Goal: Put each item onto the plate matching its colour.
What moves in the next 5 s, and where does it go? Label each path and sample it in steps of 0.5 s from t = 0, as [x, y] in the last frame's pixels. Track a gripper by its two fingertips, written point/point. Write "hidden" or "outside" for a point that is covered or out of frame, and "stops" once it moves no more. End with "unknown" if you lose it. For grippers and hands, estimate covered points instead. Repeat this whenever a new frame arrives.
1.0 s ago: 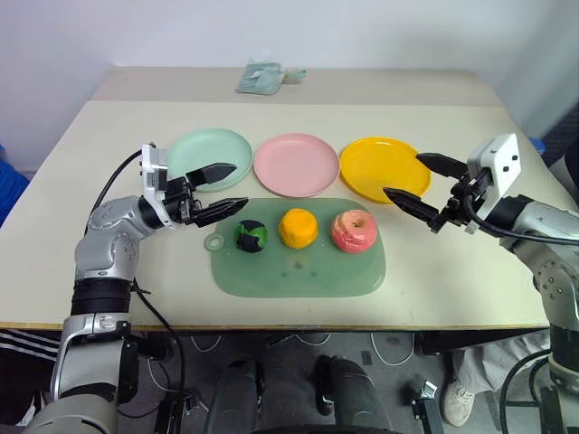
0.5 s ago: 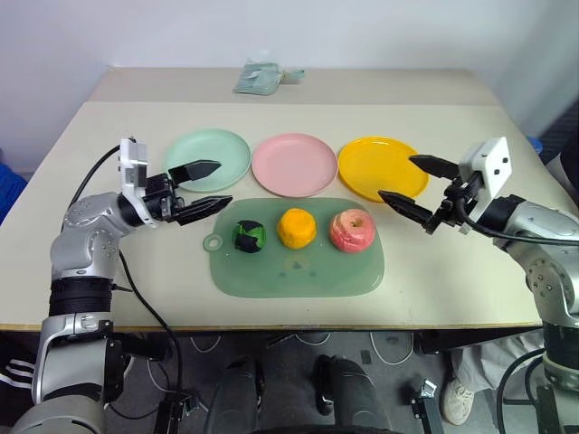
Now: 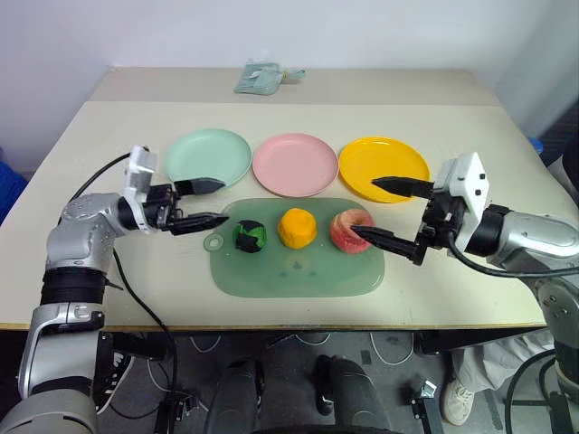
green and black ball: [251, 236] [251, 236] [251, 236] [242, 204] [216, 145] [194, 145] [203, 156] [206, 154] stops
left gripper: [230, 217]/[225, 184] [254, 229]/[249, 196] [267, 250]/[262, 215] [261, 213]/[253, 192] [238, 147]/[221, 135] [214, 143]/[195, 135] [225, 159]/[207, 151] [243, 208]/[236, 177] [237, 217]/[234, 180] [228, 228]/[226, 189] [224, 232]/[222, 192]
right gripper: [350, 226]/[371, 182] [346, 228]/[369, 182] [343, 236]/[367, 190] [348, 221]/[376, 177] [355, 192]/[389, 151] [347, 191]/[380, 153] [344, 194]/[375, 155] [335, 203]/[363, 162] [314, 208]/[340, 166] [278, 236]/[299, 201] [273, 241]/[292, 210]

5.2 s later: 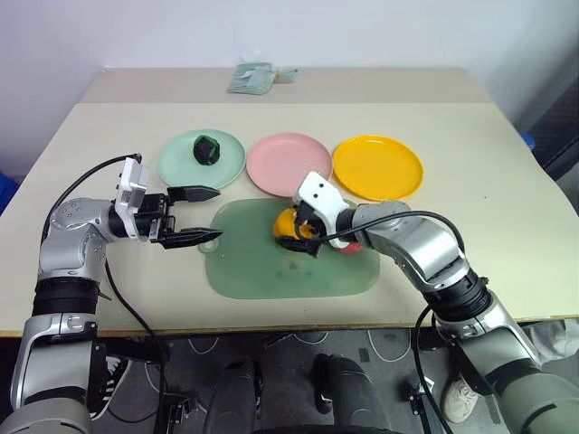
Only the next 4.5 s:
yellow-orange fruit: [292, 228] [292, 207] [370, 159] [386, 163] stops
pink-red apple: [348, 230] [350, 228] [348, 228] [350, 228] [351, 228] [351, 228] [350, 227] [323, 175] [309, 156] [312, 160]
left gripper: [223, 232]/[221, 193] [227, 225]/[222, 187] [243, 197]/[229, 165] [244, 200]/[231, 167] [240, 216]/[236, 180] [235, 227]/[236, 190] [230, 225]/[229, 188] [227, 196]/[213, 165] [225, 187]/[200, 158] [232, 198]/[213, 164]
right gripper: [275, 240]/[293, 211] [278, 218]/[298, 191] [353, 163]/[372, 142] [371, 138]/[401, 123] [354, 191]/[382, 168] [340, 234]/[363, 205] [338, 233]/[358, 206] [311, 178]/[332, 156] [297, 155]/[317, 139] [344, 193]/[366, 164]

